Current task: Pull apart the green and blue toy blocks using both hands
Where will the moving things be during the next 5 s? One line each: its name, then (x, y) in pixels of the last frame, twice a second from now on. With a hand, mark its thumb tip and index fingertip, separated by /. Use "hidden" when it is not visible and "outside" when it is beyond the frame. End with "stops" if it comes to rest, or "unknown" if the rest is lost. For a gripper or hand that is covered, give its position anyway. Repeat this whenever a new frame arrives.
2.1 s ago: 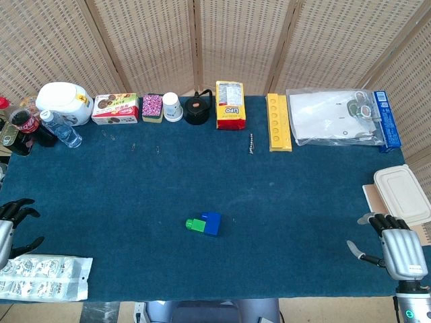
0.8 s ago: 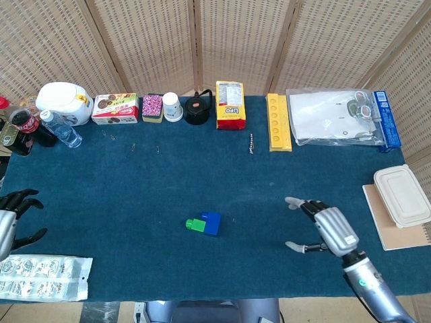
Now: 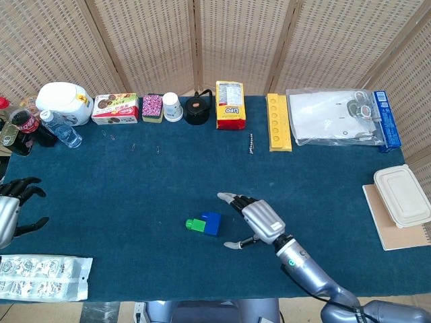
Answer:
green toy block: (196, 225) (196, 225) (196, 225) (196, 225) (197, 223) (199, 222) (199, 222) (199, 220) (206, 216) (228, 204) (234, 201)
blue toy block: (211, 223) (211, 223) (211, 223) (211, 222) (211, 217) (211, 215) (211, 215) (212, 213) (221, 210) (244, 200) (250, 197)
left robot hand: (48, 218)/(45, 196) (42, 219)/(38, 197) (35, 221)/(30, 199) (31, 223)/(26, 201) (33, 223)/(27, 201) (34, 223)/(29, 201) (34, 223)/(29, 201) (40, 224)/(37, 202) (73, 225)/(74, 203) (133, 221)/(140, 200) (175, 213)/(184, 192)
right robot hand: (224, 244)/(218, 194) (211, 243)/(205, 195) (205, 238)/(201, 192) (203, 236)/(200, 191) (206, 229)/(203, 185) (208, 231)/(204, 190) (209, 228)/(209, 201) (209, 226)/(212, 201) (217, 223)/(222, 197) (238, 212)/(246, 186) (243, 209)/(253, 184)

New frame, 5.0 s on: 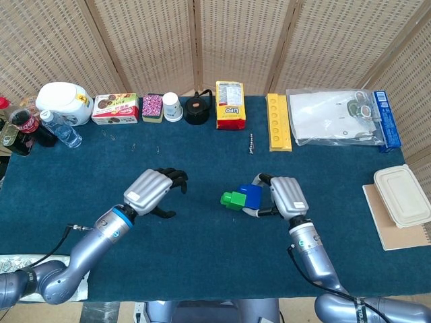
green toy block: (234, 201) (225, 203) (219, 205) (216, 203) (216, 202) (217, 202) (217, 203) (216, 200) (212, 197) (196, 195) (176, 203)
blue toy block: (250, 197) (242, 200) (236, 202) (233, 200) (233, 199) (234, 200) (234, 201) (235, 201) (238, 199) (247, 197) (254, 204)
left robot hand: (175, 213)/(184, 192) (191, 211)/(199, 191) (202, 216)/(206, 195) (215, 214)/(212, 194) (221, 210)/(216, 193) (222, 209)/(218, 192) (223, 209)/(219, 192) (221, 205)/(217, 189) (218, 202)/(212, 186) (202, 199)/(196, 183) (182, 208)/(177, 192)
right robot hand: (243, 209)/(253, 184) (235, 211)/(244, 186) (230, 213)/(239, 188) (227, 213)/(236, 187) (227, 211)/(236, 186) (228, 211)/(238, 186) (228, 211)/(238, 186) (229, 211)/(239, 186) (233, 209)/(243, 184) (243, 206)/(253, 182) (251, 214)/(258, 190)

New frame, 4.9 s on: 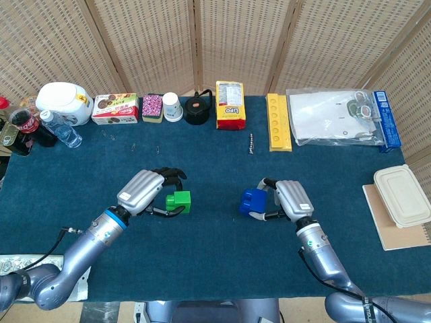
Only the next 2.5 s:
green toy block: (178, 203) (170, 205) (174, 206) (181, 205) (150, 205) (150, 205)
left robot hand: (184, 207)/(179, 191) (176, 209)/(171, 194) (180, 211)/(175, 196) (184, 213)/(185, 196) (155, 204)/(157, 164) (88, 215)/(77, 174)
right robot hand: (250, 213)/(258, 188) (255, 220)/(260, 193) (267, 220)/(261, 182) (281, 207)/(279, 165) (306, 196)/(312, 155) (339, 211)/(349, 174)

